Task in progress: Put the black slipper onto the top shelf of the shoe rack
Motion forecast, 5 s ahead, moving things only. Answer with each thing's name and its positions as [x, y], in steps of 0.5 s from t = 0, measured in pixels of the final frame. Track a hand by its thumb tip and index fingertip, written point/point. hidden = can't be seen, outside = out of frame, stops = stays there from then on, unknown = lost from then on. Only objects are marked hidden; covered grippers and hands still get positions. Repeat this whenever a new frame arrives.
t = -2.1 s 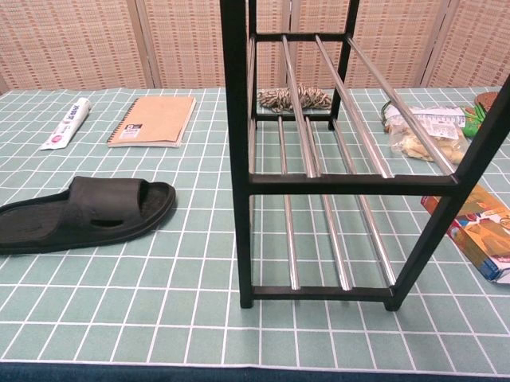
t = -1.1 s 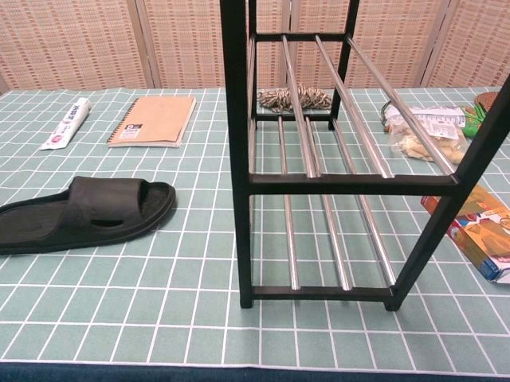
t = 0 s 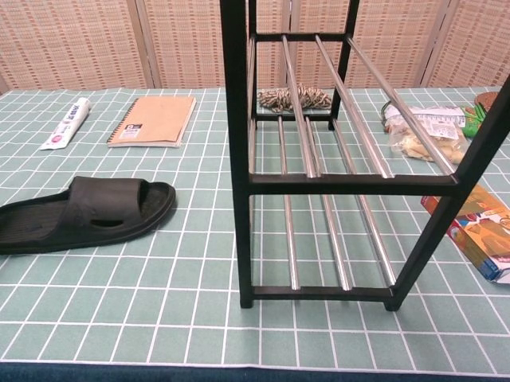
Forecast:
five-fingered robot hand: outside [0, 225]/[18, 154] [17, 232]/[37, 158] [24, 239]/[43, 165] [23, 245]/[42, 171] [20, 250]/[41, 178] [24, 252]/[46, 180] [31, 252]/[53, 182] [37, 251]/[57, 187] [35, 253]/[52, 196] [32, 252]/[49, 198]

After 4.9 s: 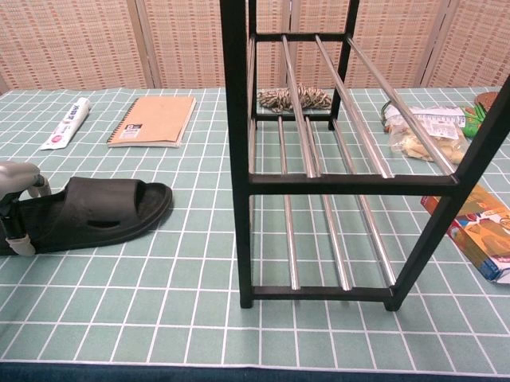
black slipper: [75, 217] [77, 212] [77, 204] [75, 204] [74, 200] [65, 191] [62, 165] [57, 137] [45, 101] [32, 80] [36, 63]
five-fingered robot hand: [32, 254]/[48, 199] [32, 246]/[51, 191] [31, 235]/[51, 180] [32, 235]/[50, 181] [29, 231]/[48, 178] [16, 223]/[38, 170] [6, 196]/[32, 143] [3, 165]/[26, 111] [0, 127]/[6, 72] [0, 106]/[0, 52] [0, 90]/[0, 36]

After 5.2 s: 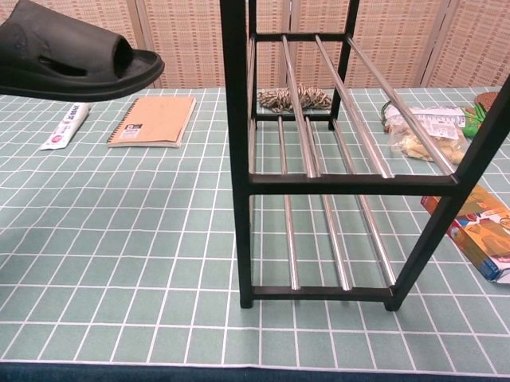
black slipper: [37, 56] [74, 60] [98, 58] [116, 56] [132, 63] [151, 65] [188, 70] [213, 73] [229, 75] [244, 76] [256, 73]
five-fingered robot hand: [0, 84]/[0, 30] [0, 84]/[35, 33] [31, 80]/[64, 31] [57, 77]/[85, 29] [76, 86]/[103, 38] [99, 90]/[123, 42] [134, 97]/[155, 48] [157, 103]/[175, 53] [172, 108]/[189, 57] [185, 111]/[202, 59] [196, 108]/[214, 55]

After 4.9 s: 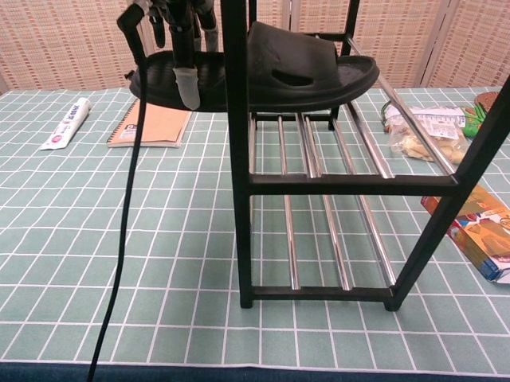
black slipper: [254, 73] [260, 73] [265, 73] [267, 74] stops
five-fingered robot hand: [194, 108]/[213, 56] [201, 107]/[219, 53] [208, 105]/[225, 51] [205, 102]/[223, 42] [181, 94]/[201, 30] [129, 85]/[155, 20] [59, 109]/[89, 52] [37, 136]/[70, 86] [47, 143]/[80, 95] [59, 144]/[92, 96] [74, 144]/[107, 97]

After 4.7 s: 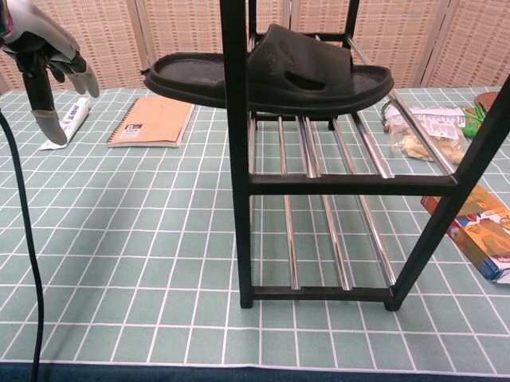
black slipper: [269, 76] [269, 76] [269, 76] [269, 76] [277, 76] [291, 76] [297, 77] stops
five-fingered robot hand: [64, 144]/[96, 96] [83, 145]/[116, 98] [98, 148]/[131, 100] [116, 154]/[149, 105] [127, 153]/[160, 106] [135, 157]/[168, 108] [137, 156]/[170, 106] [117, 143]/[149, 91] [66, 123]/[103, 60] [0, 97]/[34, 23] outside

